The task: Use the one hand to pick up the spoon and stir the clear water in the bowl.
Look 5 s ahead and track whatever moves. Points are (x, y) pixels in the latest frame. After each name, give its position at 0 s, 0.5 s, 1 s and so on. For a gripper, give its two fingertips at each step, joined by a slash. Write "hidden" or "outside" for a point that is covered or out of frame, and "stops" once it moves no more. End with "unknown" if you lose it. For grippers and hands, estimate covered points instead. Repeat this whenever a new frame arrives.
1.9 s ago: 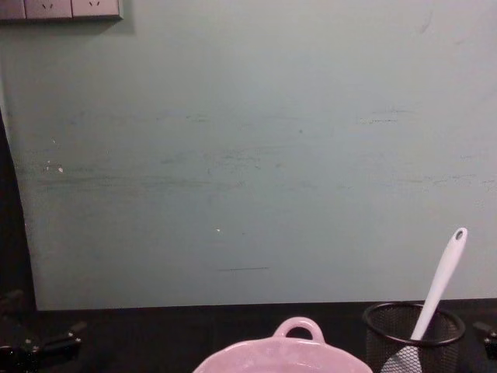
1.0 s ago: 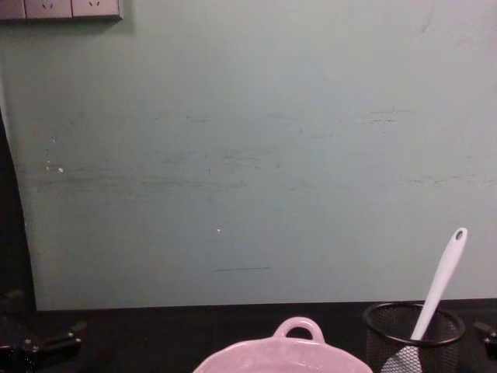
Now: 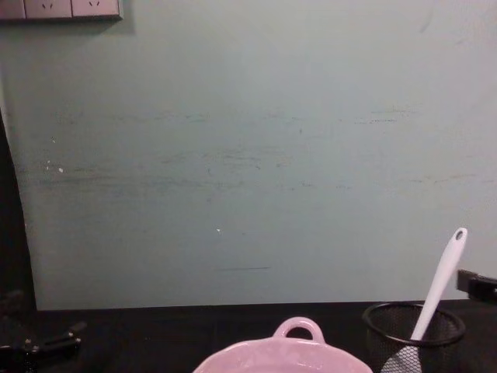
white silicone spatula spoon: (422, 322) (422, 322) (422, 322) (422, 322) (426, 304) (415, 243) (403, 193) (404, 197) (364, 208) (311, 237) (260, 287)
robot's right gripper: (462, 279)/outside (423, 247)/(472, 262) (427, 240)/(460, 260) (434, 246)/(446, 254) (437, 226)/(443, 229) (405, 153)/(412, 153) (386, 103)/(393, 103) (387, 107)/(394, 107) (382, 109)/(389, 109) (281, 137)/(288, 136) (238, 200)/(246, 197)

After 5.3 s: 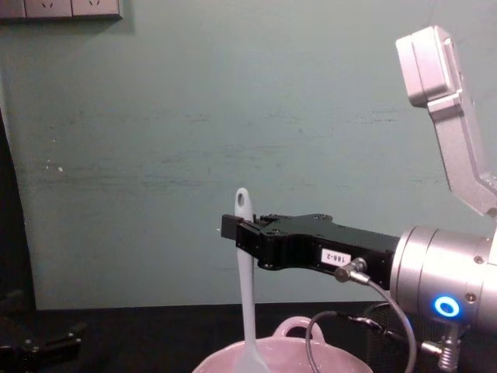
white silicone spatula spoon: (248, 314) (264, 307) (280, 301) (299, 308) (277, 325) (256, 322) (251, 309) (284, 311) (294, 326) (284, 317) (273, 308)
robot's right gripper: (228, 223)/(236, 221) (214, 220)/(221, 218) (249, 212)/(256, 210) (283, 219)/(289, 217) (265, 234)/(272, 232) (215, 237)/(223, 235) (234, 224)/(241, 223) (275, 224)/(282, 223) (274, 237)/(281, 235) (221, 239)/(229, 236) (224, 229)/(231, 227)

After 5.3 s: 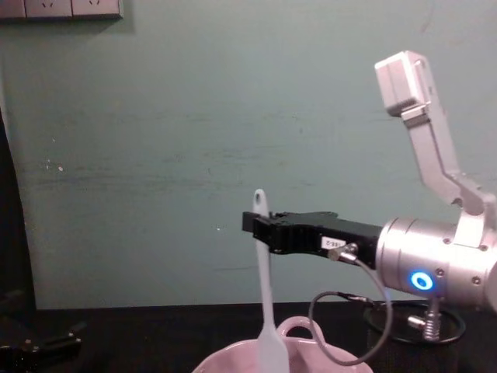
white silicone spatula spoon: (267, 303) (273, 313) (270, 319) (236, 312) (251, 297) (276, 300) (298, 308) (256, 325) (225, 317) (272, 302) (297, 306)
robot's right gripper: (248, 220)/(255, 218) (282, 224)/(289, 222) (245, 231)/(253, 229) (198, 227)/(206, 224) (233, 213)/(240, 212) (268, 216)/(275, 214) (277, 218)/(285, 216) (236, 233)/(244, 231) (205, 227)/(213, 225) (251, 217)/(259, 215) (279, 220)/(286, 218)

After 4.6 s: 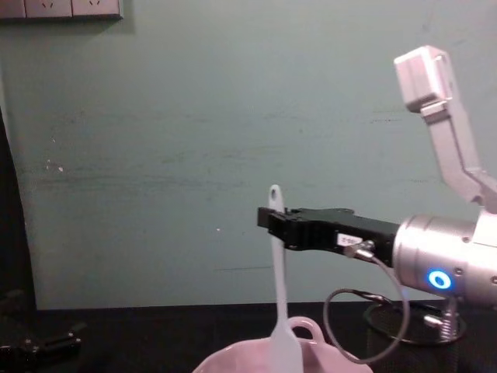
white silicone spatula spoon: (282, 298) (290, 310) (253, 321) (228, 306) (266, 287) (257, 299) (248, 312) (240, 324) (268, 306) (290, 307) (268, 312)
robot's right gripper: (265, 215)/(272, 213) (276, 222)/(283, 221) (231, 231)/(239, 229) (206, 215)/(214, 213) (246, 205)/(254, 203) (279, 214)/(286, 212) (260, 236)/(268, 234) (219, 234)/(227, 232) (244, 220)/(251, 219) (276, 226)/(284, 224) (244, 227)/(252, 225)

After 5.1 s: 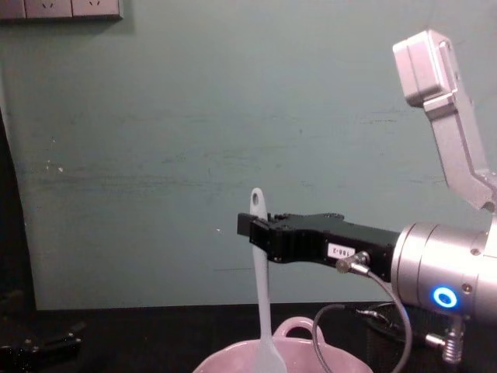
white silicone spatula spoon: (264, 313) (285, 229) (347, 207) (399, 229) (410, 280) (414, 304) (422, 315) (433, 319) (438, 320) stops
robot's right gripper: (244, 224)/(251, 222) (271, 134)/(279, 134) (316, 103)/(324, 103) (391, 137)/(398, 136) (413, 200)/(419, 201) (417, 224)/(423, 226) (423, 237)/(429, 239) (424, 237)/(444, 245) (443, 265)/(487, 282) outside (489, 309)/outside

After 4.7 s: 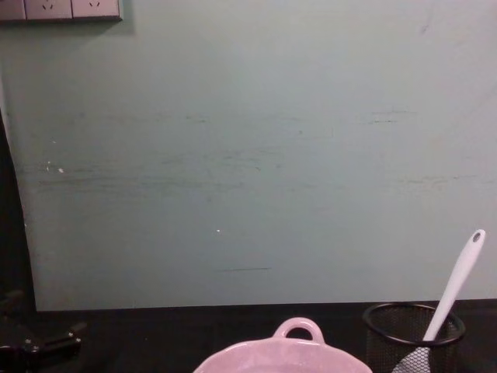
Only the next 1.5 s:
robot's right gripper: outside (472, 309)/outside (471, 317)/outside (472, 317)/outside

